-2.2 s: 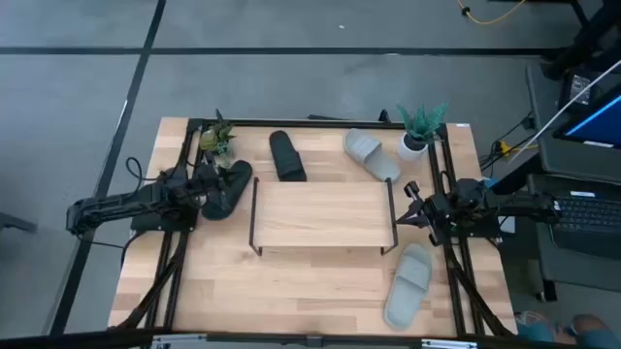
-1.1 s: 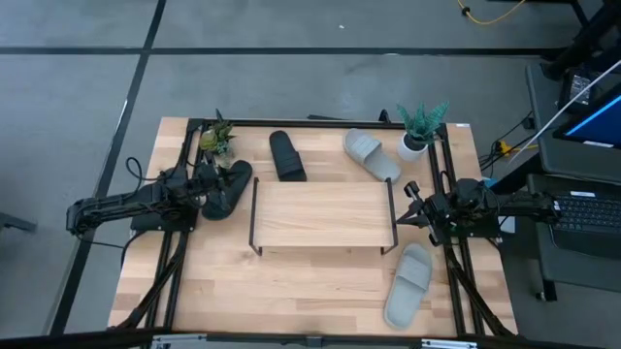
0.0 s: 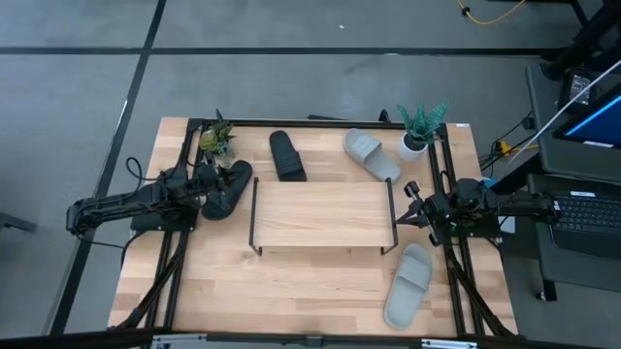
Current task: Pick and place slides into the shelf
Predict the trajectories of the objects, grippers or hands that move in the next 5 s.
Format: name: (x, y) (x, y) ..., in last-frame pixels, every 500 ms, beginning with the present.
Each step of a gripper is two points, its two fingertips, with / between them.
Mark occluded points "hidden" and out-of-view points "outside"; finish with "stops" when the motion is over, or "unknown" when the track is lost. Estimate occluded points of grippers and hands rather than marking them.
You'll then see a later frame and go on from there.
robot's right gripper: (398, 222)/(397, 221) (398, 222)/(397, 221) (398, 222)/(397, 221) (398, 222)/(397, 221) (398, 223)/(397, 221) (398, 223)/(397, 221) (398, 223)/(397, 221) (398, 223)/(397, 221) (398, 217)/(397, 216) (411, 210)/(410, 208) (405, 202)/(405, 201)

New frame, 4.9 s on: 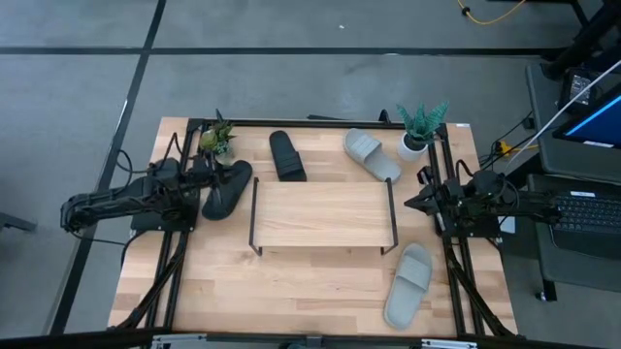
robot's left gripper: (245, 168)/(245, 168) (253, 163)/(253, 163) (261, 166)/(261, 166) stops
robot's right gripper: (406, 204)/(406, 203) (404, 190)/(404, 189) (412, 183)/(412, 183) (409, 184)/(409, 184) (415, 199)/(415, 199) (402, 212)/(402, 212) (404, 226)/(404, 226) (410, 244)/(410, 244) (409, 269)/(409, 269) (417, 289)/(417, 289) (421, 308)/(421, 308)

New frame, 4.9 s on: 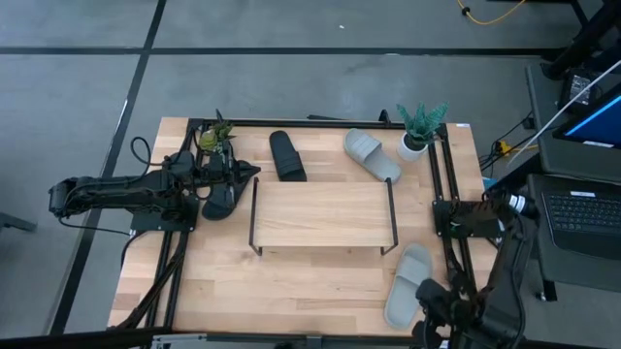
light grey slide sandal: (408, 286) (408, 286) (408, 286) (408, 286) (408, 286) (408, 286) (408, 286) (407, 290) (406, 296) (397, 297) (382, 295)
robot's right gripper: (421, 304)/(421, 304) (412, 314)/(412, 314) (408, 302)/(410, 301) (412, 293)/(413, 292) (409, 296)/(416, 289) (412, 285)/(419, 278) (413, 281)/(419, 274) (413, 279)/(418, 275) (415, 281)/(416, 280) (406, 291)/(406, 290) (388, 294)/(388, 293)

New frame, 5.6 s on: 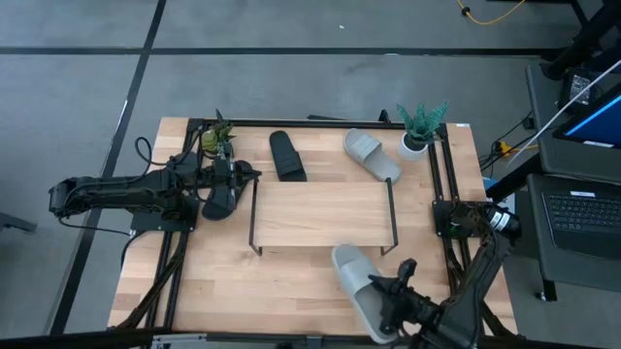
light grey slide sandal: (365, 293) (352, 259) (351, 239) (349, 218) (355, 205) (361, 192) (366, 191) (371, 198) (374, 210) (372, 216) (367, 213)
robot's right gripper: (369, 277)/(369, 277) (358, 247)/(358, 246) (357, 226)/(358, 225) (353, 201)/(353, 201) (353, 189)/(353, 189) (366, 168)/(366, 167) (374, 175)/(374, 174) (377, 185)/(377, 184) (377, 195)/(378, 194) (378, 202)/(378, 201) (370, 201)/(370, 200)

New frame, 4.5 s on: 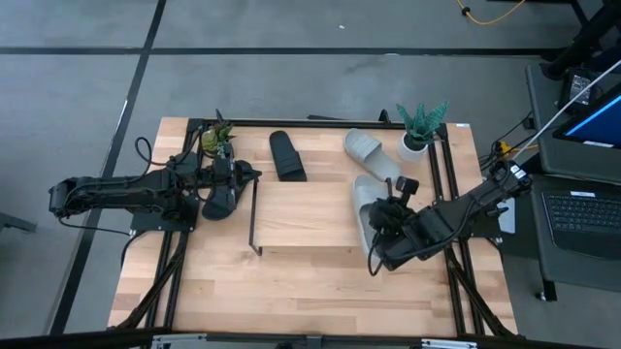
light grey slide sandal: (372, 216) (367, 213) (367, 214) (367, 213) (371, 209) (375, 202) (377, 205) stops
robot's right gripper: (378, 202)/(378, 201) (370, 201)/(370, 200) (370, 202)/(370, 201) (370, 201)/(370, 201) (376, 193)/(376, 192) (381, 185)/(382, 184) (383, 191)/(383, 191) (384, 197)/(384, 196) stops

